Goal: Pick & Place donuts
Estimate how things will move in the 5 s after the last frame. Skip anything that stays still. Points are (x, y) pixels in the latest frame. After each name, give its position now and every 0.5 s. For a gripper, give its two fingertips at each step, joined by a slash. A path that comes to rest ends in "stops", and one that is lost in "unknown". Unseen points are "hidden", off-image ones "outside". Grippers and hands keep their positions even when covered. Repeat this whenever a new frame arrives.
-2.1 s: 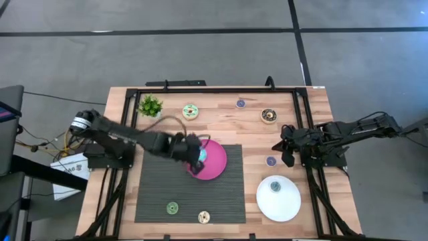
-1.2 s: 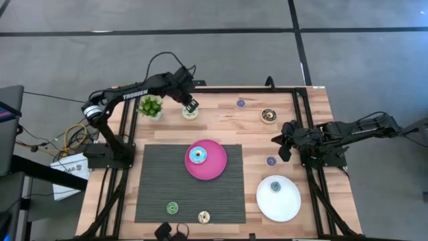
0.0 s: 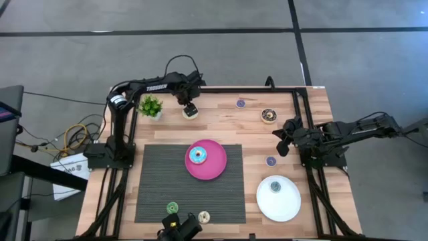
mint-iced donut with green drizzle: (191, 112) (190, 112) (190, 112) (191, 113) (200, 116) (204, 132) (208, 148) (211, 162) (209, 166) stops
robot's left gripper: (187, 103)/(191, 110) (188, 106)/(192, 112) (188, 107)/(191, 111) (189, 108)/(191, 111) (199, 112)/(201, 115) (208, 131)/(210, 134) (210, 146)/(212, 150) (208, 157)/(211, 161) (207, 159)/(210, 163) stops

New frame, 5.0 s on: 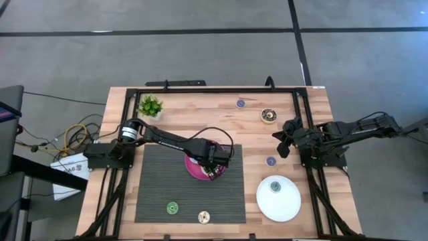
robot's left gripper: (206, 160)/(210, 166) (205, 159)/(211, 167) (207, 161)/(212, 170) (201, 162)/(201, 163) (176, 169)/(176, 169) (159, 167)/(159, 167) (158, 167)/(158, 167) stops
robot's right gripper: (273, 135)/(273, 135) (273, 135)/(273, 135) (272, 135)/(272, 135) (259, 142)/(259, 142) (231, 169)/(231, 169) (215, 200)/(215, 199) (214, 220)/(213, 210) (209, 223)/(204, 207) (206, 225)/(199, 211) (206, 223)/(201, 210) (205, 221)/(202, 212)

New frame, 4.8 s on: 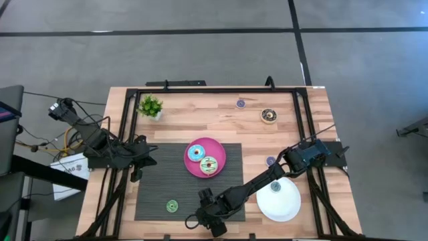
robot's right gripper: (205, 222)/(202, 212) (204, 219)/(202, 211) (222, 212)/(221, 205) (246, 212)/(246, 207) (279, 199)/(280, 196) (287, 197)/(288, 194) (286, 199)/(287, 196) (286, 198)/(288, 194) (285, 201)/(290, 191) (283, 195)/(290, 187) (233, 201)/(234, 200)

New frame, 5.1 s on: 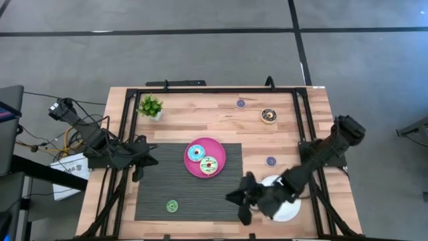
robot's left gripper: (158, 164)/(158, 164) (159, 165)/(159, 165) (162, 159)/(162, 159) (166, 145)/(166, 145) (164, 137)/(164, 137) (160, 136)/(160, 136) (160, 134)/(160, 134) stops
robot's right gripper: (226, 198)/(226, 196) (215, 165)/(215, 165) (235, 131)/(235, 131) (255, 104)/(255, 104) (259, 101)/(259, 101) (270, 98)/(272, 97) (270, 109)/(278, 106) (269, 115)/(279, 111) (269, 116)/(274, 114) (267, 107)/(270, 106) (235, 109)/(238, 107)

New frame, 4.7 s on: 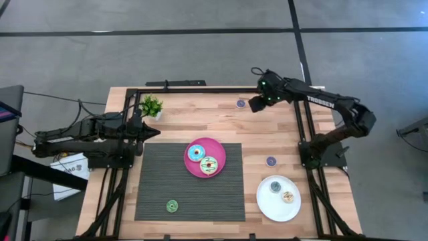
robot's left gripper: (160, 132)/(160, 132) (160, 132)/(160, 132) (160, 133)/(160, 133) (160, 133)/(160, 133) (160, 133)/(160, 133) (160, 133)/(160, 133) (160, 133)/(160, 133) (160, 133)/(160, 133) (160, 133)/(160, 133) (162, 142)/(162, 142) (175, 161)/(175, 161)
robot's right gripper: (256, 104)/(259, 102) (222, 118)/(224, 115) (211, 142)/(214, 139) (213, 146)/(216, 144) (213, 146)/(216, 144) (213, 146)/(216, 143) (211, 147)/(218, 142) (213, 147)/(220, 142) (220, 147)/(225, 142) (226, 160)/(226, 160) (258, 160)/(258, 160)

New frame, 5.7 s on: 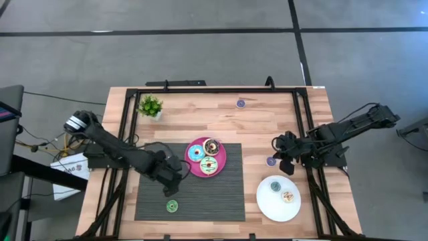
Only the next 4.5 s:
robot's left gripper: (173, 177)/(173, 177) (168, 176)/(173, 183) (161, 187)/(170, 193) (166, 196)/(175, 201) (166, 200)/(176, 205) (168, 205)/(178, 209) stops

